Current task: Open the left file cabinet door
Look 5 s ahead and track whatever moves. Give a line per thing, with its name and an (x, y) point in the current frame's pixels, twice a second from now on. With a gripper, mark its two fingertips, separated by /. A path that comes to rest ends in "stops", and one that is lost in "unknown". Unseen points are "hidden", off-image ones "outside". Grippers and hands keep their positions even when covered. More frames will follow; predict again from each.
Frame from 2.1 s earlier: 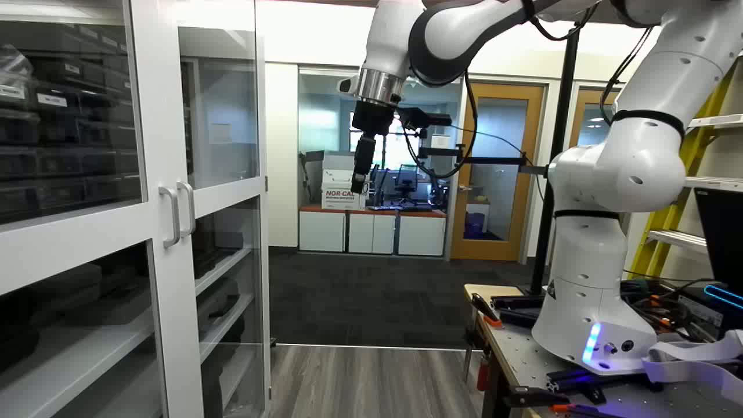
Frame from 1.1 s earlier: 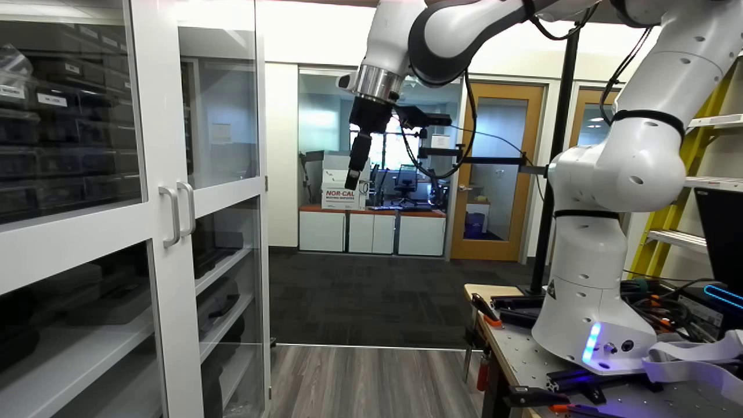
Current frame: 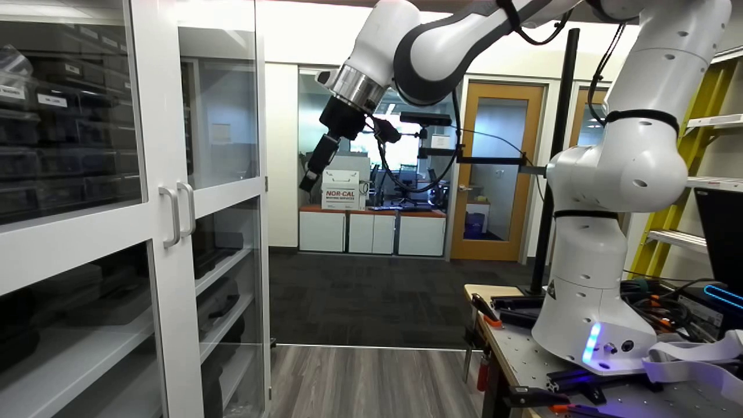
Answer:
gripper: (310, 180)/(304, 189) (279, 184)/(266, 192) (250, 192)/(229, 199) (249, 192)/(227, 199) (244, 200)/(222, 209) (227, 197)/(202, 205) (212, 197)/(185, 204) (198, 199)/(169, 207) (191, 201)/(163, 210) (177, 208)/(161, 214) (173, 210)/(168, 212)

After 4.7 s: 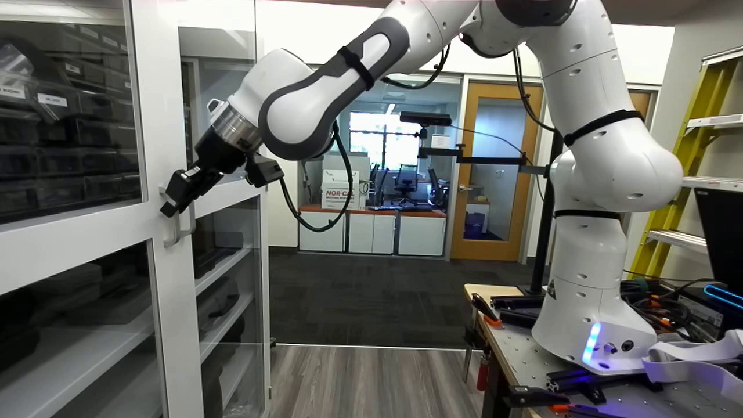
white-framed glass cabinet door: (84, 223) (87, 223) (90, 224) (98, 226) (107, 228) (116, 230) (127, 233) (138, 237) stops
gripper: (175, 209)/(165, 213) (173, 210)/(169, 212) (182, 211)/(177, 212) (202, 212)/(197, 214) (218, 214)/(213, 215) (238, 216)/(234, 218) (264, 220)/(260, 222) (286, 223)/(283, 225) (304, 222)/(302, 227) (311, 188)/(308, 199) (333, 178)/(332, 189)

